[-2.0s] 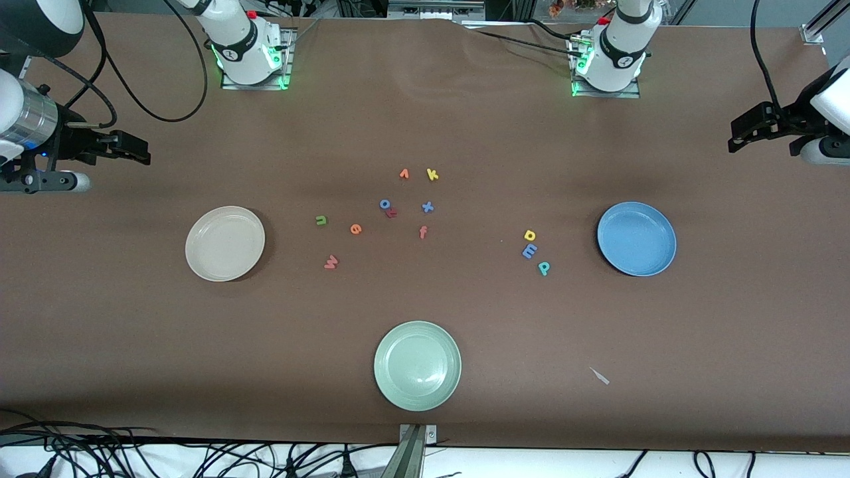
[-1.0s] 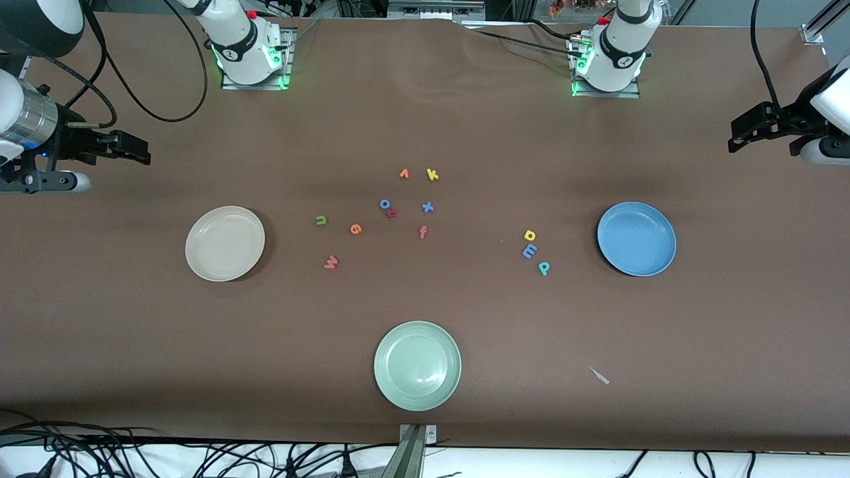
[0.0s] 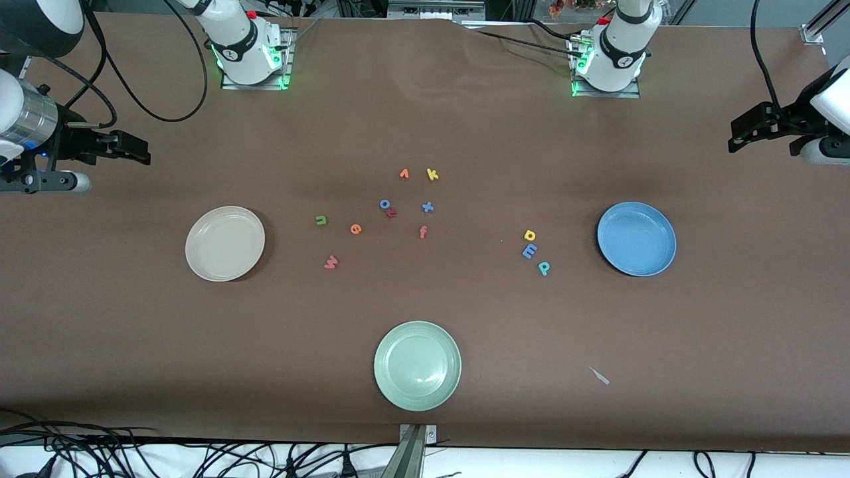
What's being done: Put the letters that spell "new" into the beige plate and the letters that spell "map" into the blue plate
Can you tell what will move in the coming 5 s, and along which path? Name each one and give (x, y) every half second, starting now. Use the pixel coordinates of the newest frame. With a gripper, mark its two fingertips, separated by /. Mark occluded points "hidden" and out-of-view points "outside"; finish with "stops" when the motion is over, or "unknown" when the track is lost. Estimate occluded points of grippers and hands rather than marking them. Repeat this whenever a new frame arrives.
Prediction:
robot's left gripper: (732, 146)/(789, 149) (732, 146)/(789, 149) (732, 146)/(789, 149) (732, 146)/(789, 149) (732, 146)/(789, 149) (729, 144)/(785, 147) (701, 152)/(753, 157) (648, 202)/(691, 208) (589, 232)/(625, 238) (533, 234)/(567, 238) (517, 237)/(550, 240)

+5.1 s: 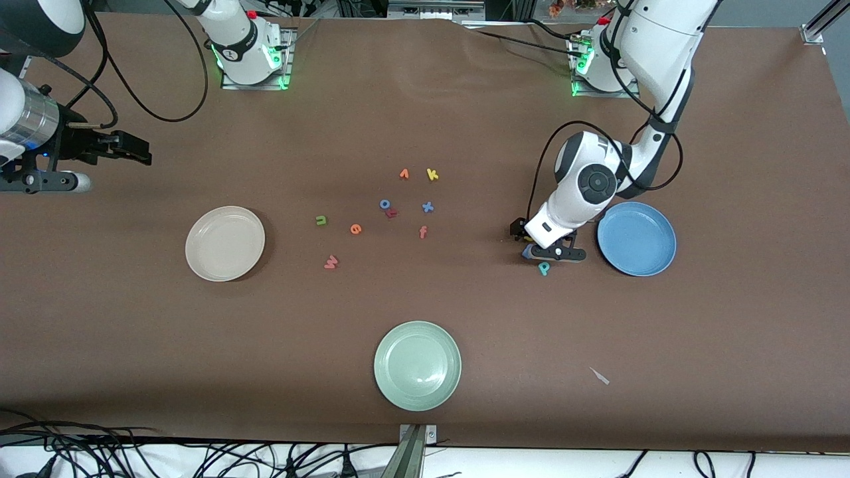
green letter n: (321, 220) (321, 220) (321, 220) (321, 220) (321, 220) (321, 220) (321, 220) (321, 220) (321, 220) (298, 227) (272, 235)
robot's left gripper: (517, 236)/(549, 239) (515, 234)/(541, 237) (522, 236)/(534, 238) (549, 239)/(562, 239) (623, 225)/(635, 226) (621, 223)/(648, 224) (591, 237)/(621, 241) (550, 259)/(579, 261) (537, 266)/(563, 267) (532, 266)/(555, 267) (535, 267)/(553, 267)
robot's right gripper: (100, 160)/(149, 161) (144, 170)/(191, 165) (218, 201)/(261, 196) (265, 223)/(303, 218) (291, 223)/(325, 219) (301, 221)/(333, 218) (307, 221)/(332, 219) (313, 221)/(329, 220) (316, 221)/(326, 220) (316, 220)/(326, 220) (272, 230)/(282, 230)

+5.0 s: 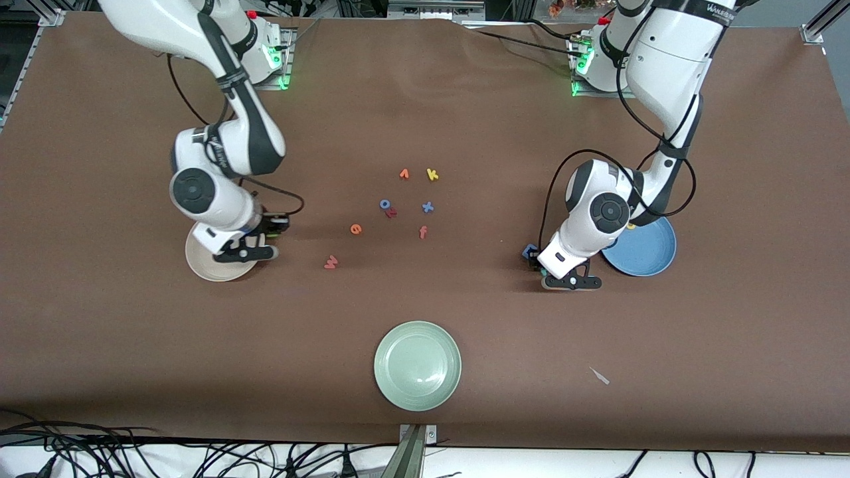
teal letter p: (543, 268) (543, 268) (576, 265) (615, 247) (627, 229) (623, 231) (623, 231) (623, 231) (623, 231) (623, 231) hidden
green letter n: (271, 235) (241, 242) hidden hidden (232, 248) (232, 248) (232, 248) hidden hidden hidden (232, 248)
pink letter w: (331, 263) (331, 263) (331, 263) (331, 263) (331, 263) (331, 263) (331, 263) hidden hidden hidden (220, 243)
robot's left gripper: (535, 267)/(553, 268) (540, 268)/(550, 268) (553, 266)/(564, 266) (630, 238)/(641, 238) (624, 222)/(647, 224) (592, 232)/(618, 236) (529, 238)/(556, 244) (506, 244)/(532, 252) (512, 246)/(537, 255) (522, 251)/(532, 255) (553, 258)/(563, 261)
robot's right gripper: (268, 231)/(278, 230) (226, 238)/(238, 236) (220, 241)/(253, 242) (277, 239)/(308, 254) (310, 256)/(337, 274) (325, 257)/(348, 272) (328, 262)/(340, 271) (329, 264)/(336, 269) (301, 257)/(310, 261) (251, 242)/(262, 243) (213, 245)/(224, 243)

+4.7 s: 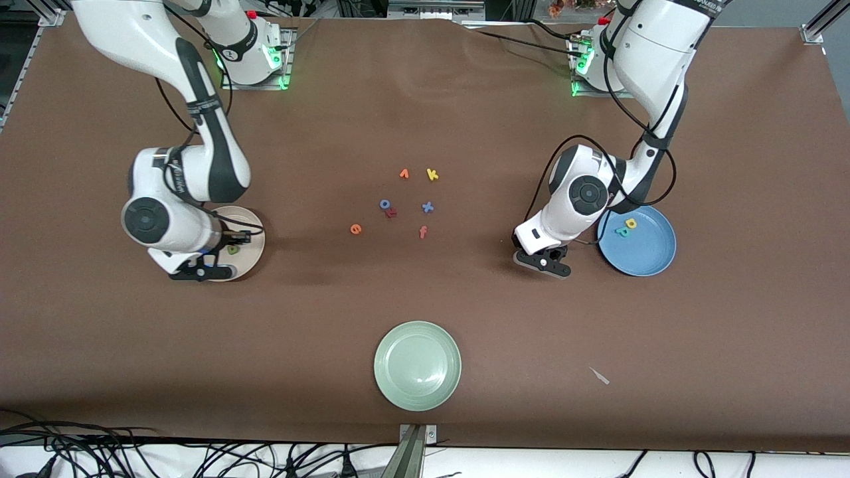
robot's left gripper: (522, 252)/(532, 255) (588, 256)/(598, 259) (637, 232)/(647, 235) (643, 235)/(668, 241) (667, 237)/(705, 244) (707, 181)/(752, 190) (729, 119)/(786, 117) (721, 130)/(775, 123) (719, 151)/(771, 145) (723, 162)/(774, 156) (725, 162)/(777, 156)
robot's right gripper: (230, 241)/(241, 241) (211, 244)/(222, 242) (222, 239)/(252, 238) (271, 232)/(306, 239) (317, 225)/(347, 239) (337, 221)/(366, 237) (344, 220)/(368, 233) (350, 222)/(365, 230) (354, 224)/(362, 228) (340, 225)/(349, 229) (271, 229)/(282, 230)

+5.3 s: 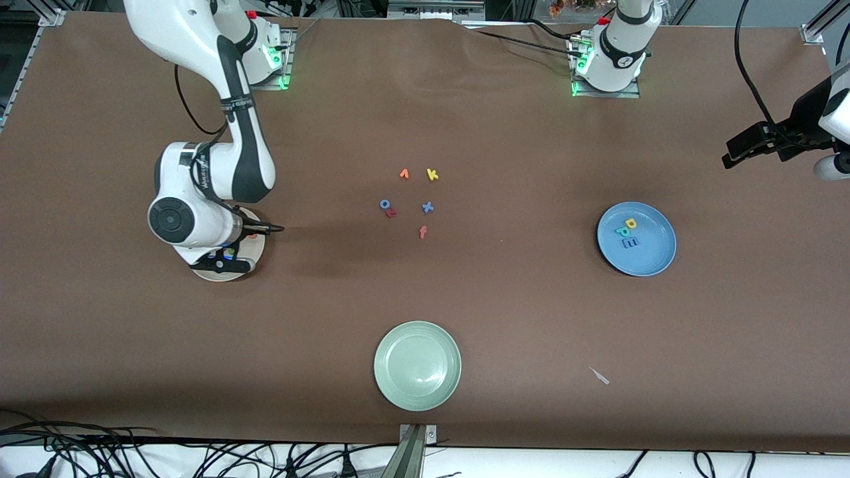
robot's right gripper: (247, 228)/(258, 229) (231, 233)/(243, 233) (230, 226)/(267, 227) (264, 206)/(303, 209) (258, 208)/(299, 210) (235, 208)/(277, 205) (220, 207)/(262, 205) (167, 197)/(212, 193) (108, 166)/(157, 166) (62, 139)/(110, 143) (55, 129)/(106, 131)

